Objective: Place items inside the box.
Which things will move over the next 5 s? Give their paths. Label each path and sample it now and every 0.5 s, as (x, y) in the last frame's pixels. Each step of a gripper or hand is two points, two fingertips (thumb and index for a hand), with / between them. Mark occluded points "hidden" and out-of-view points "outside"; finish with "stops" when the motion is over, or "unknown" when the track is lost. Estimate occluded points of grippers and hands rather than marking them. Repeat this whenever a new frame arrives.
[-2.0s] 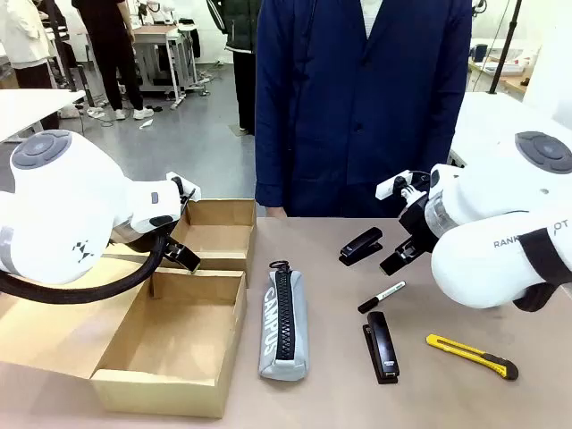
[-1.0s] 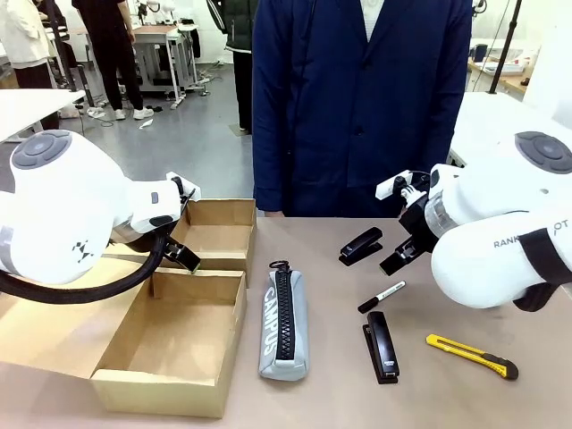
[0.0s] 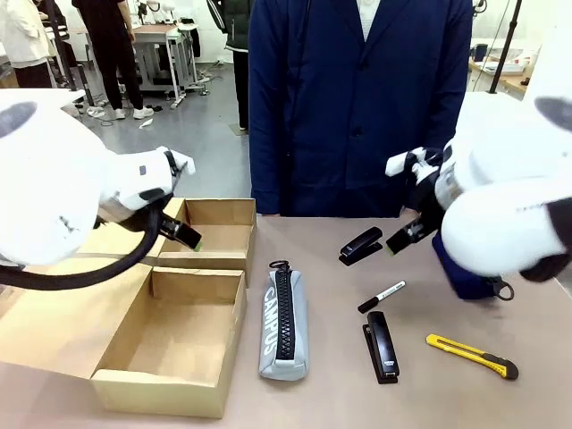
yellow utility knife: (473, 356) (473, 356) (473, 356) (473, 356) (473, 356) (473, 356) (473, 356) (449, 335) (367, 244) (257, 200) (211, 207)
hand on the left: (280, 227)/(271, 240) (280, 227)/(271, 240) (280, 227)/(271, 240) (280, 227)/(271, 240) (279, 226)/(270, 239) (278, 225)/(270, 238) (275, 220)/(266, 232) (275, 218)/(265, 229) (305, 193)/(301, 220) (257, 194)/(249, 207) (227, 192)/(218, 195)
hand on the right: (400, 224)/(407, 237) (400, 224)/(406, 237) (399, 224)/(405, 237) (398, 224)/(404, 237) (397, 216)/(399, 230) (397, 206)/(394, 221) (446, 324)/(471, 357) (434, 327)/(455, 341) (357, 241)/(367, 251) (334, 192)/(340, 203) outside
robot's left gripper: (197, 246)/(164, 230) (138, 204)/(110, 205) outside outside/(1, 183) outside outside stops
robot's right gripper: (422, 231)/(389, 248) (490, 214)/(462, 203) outside outside outside outside outside outside outside outside (411, 341)/(364, 313)

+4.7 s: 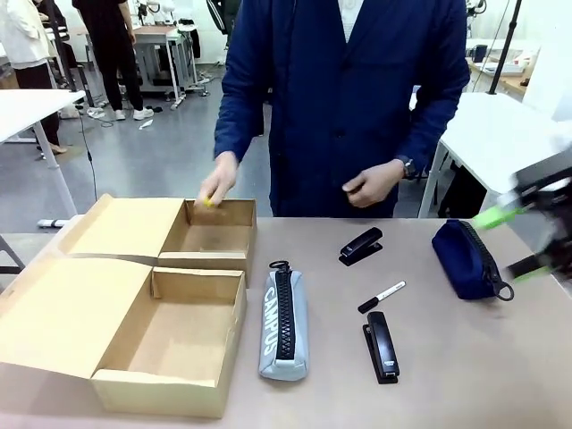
yellow utility knife: (210, 199) (212, 213) (213, 226) stops
small black stapler: (361, 246) (361, 246) (361, 246) hidden hidden hidden hidden hidden hidden hidden (271, 181)
grey pencil case: (284, 324) (284, 324) (284, 324) (284, 324) (284, 324) (284, 324) (284, 324) (284, 324) (286, 324) (288, 324) (297, 329)
small cardboard box with lid: (170, 234) (183, 232) (196, 230) stops
hand on the left: (214, 203)/(202, 202) (236, 185)/(229, 191) (258, 168)/(256, 180) (248, 158)/(250, 173) outside outside outside outside (301, 183)/(295, 202) outside (278, 181)/(258, 189)
robot's right gripper: (515, 272)/(484, 222) (370, 374)/(318, 357) (381, 354)/(331, 334) (322, 312)/(272, 300) (307, 328)/(257, 326) (304, 317)/(256, 318) (305, 314)/(259, 315) (292, 317)/(274, 317) (289, 317)/(284, 317) (290, 317)/(286, 317) (298, 314)/(293, 313)

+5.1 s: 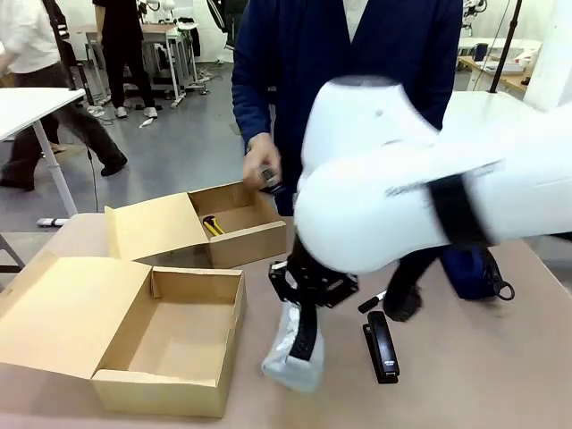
small black stapler: (271, 181) (258, 200) (245, 220) hidden hidden hidden hidden hidden hidden hidden hidden
grey pencil case: (299, 331) (293, 341) (287, 352) (234, 353) (149, 348) (139, 330) (151, 327) (160, 331) (167, 334) (169, 333) (172, 332)
small cardboard box with lid: (198, 230) (193, 229) (188, 228) (183, 229) (178, 232) stops
hand on the left: (278, 181)/(258, 189) (273, 199)/(256, 202) (268, 218)/(255, 215) outside outside outside outside outside outside outside outside
robot's right gripper: (306, 319)/(302, 318) (355, 370)/(349, 368) (335, 361)/(329, 360) (201, 309)/(195, 309) (137, 328)/(131, 327) (143, 312)/(138, 311) (157, 309)/(152, 309) (170, 325)/(166, 324) (172, 325)/(165, 325) (181, 324)/(155, 322) (193, 320)/(144, 317)

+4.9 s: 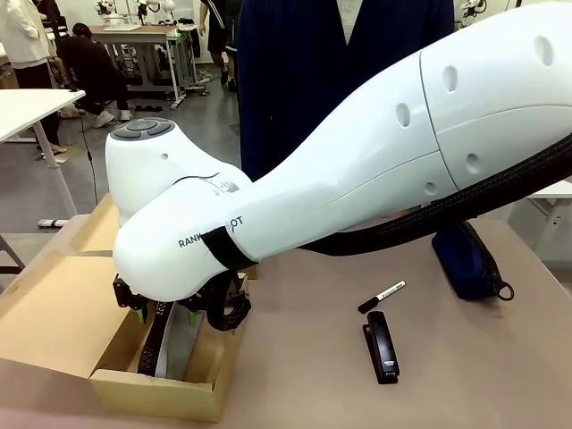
white marker with black cap: (382, 297) (363, 291) (344, 285) (325, 278) (306, 272) (288, 266) (269, 260) (250, 254) (231, 248) (213, 242) (198, 237)
robot's right gripper: (191, 321)/(146, 318) (193, 317)/(140, 314) (214, 312)/(152, 314) (262, 323)/(199, 324) (289, 347)/(228, 353) (344, 362)/(287, 363) (344, 362)/(287, 363) (344, 362)/(287, 363) (378, 345)/(326, 334) (432, 297)/(403, 270) (570, 303)/outside

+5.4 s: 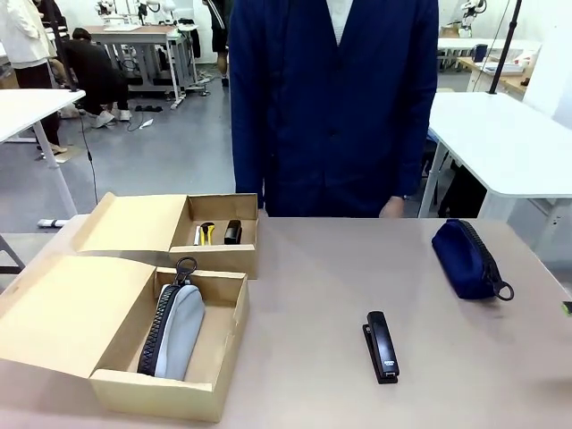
navy blue pencil case: (467, 260) (467, 260) (467, 260) (422, 232) (345, 186) (304, 173) (205, 208) (207, 224) stops
hand on the left: (267, 223)/(258, 234) (277, 221)/(268, 233) (278, 220)/(269, 232) (293, 205)/(285, 218) (317, 181)/(312, 196) (290, 147)/(277, 162) (210, 189)/(191, 181) (217, 216)/(197, 212) (222, 217)/(198, 224) (232, 198)/(213, 208) (248, 189)/(238, 194)
hand on the right: (380, 218)/(387, 229) (416, 211)/(427, 223) (456, 240)/(477, 252) (406, 223)/(431, 238) (305, 158)/(326, 181) (301, 150)/(287, 126) (365, 198)/(367, 206) (382, 218)/(389, 227) (385, 221)/(392, 231) outside (373, 219)/(380, 230)
robot's right gripper: (570, 308)/outside outside outside outside (520, 280)/(527, 239) (440, 258)/(412, 236) (459, 258)/(436, 231) (438, 263)/(407, 238) (395, 301)/(352, 288) (400, 333)/(352, 328) (409, 343)/(360, 339)

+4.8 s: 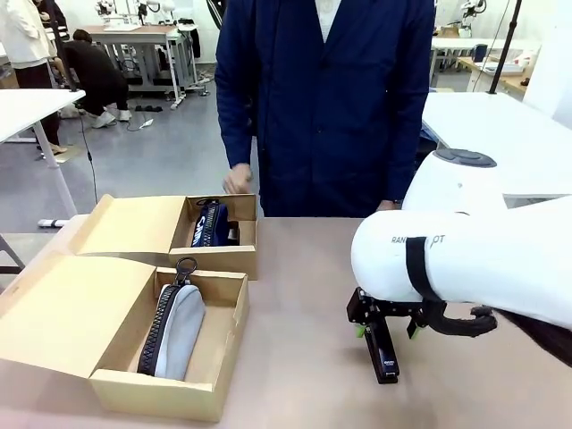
large black stapler: (382, 348) (382, 348) (382, 347) (385, 346) (396, 321) (382, 284) (354, 286) (363, 280) stops
small cardboard box with lid: (173, 234) (173, 234) (173, 234) (173, 234) (173, 234) (173, 234) (206, 218) (215, 230) stops
hand on the left: (248, 189)/(238, 194) outside outside outside (200, 189)/(204, 202) (165, 174)/(164, 195) (185, 143)/(187, 159) (255, 182)/(233, 187) (255, 186)/(238, 188) (259, 193)/(245, 196) (263, 183)/(246, 186)
hand on the right: (375, 219)/(382, 231) (369, 218)/(377, 229) (366, 219)/(375, 229) (361, 216)/(370, 223) (319, 205)/(316, 213) (265, 214)/(248, 229) (266, 220)/(248, 242) (245, 211)/(255, 236) (244, 213)/(252, 234) (251, 224)/(258, 241) (262, 214)/(267, 237)
robot's right gripper: (407, 336)/(359, 332) (394, 351)/(372, 349) (385, 354)/(380, 354) (392, 355)/(375, 354) (401, 332)/(386, 328) (380, 291)/(369, 280) (354, 291)/(344, 280) (362, 287)/(352, 276) stops

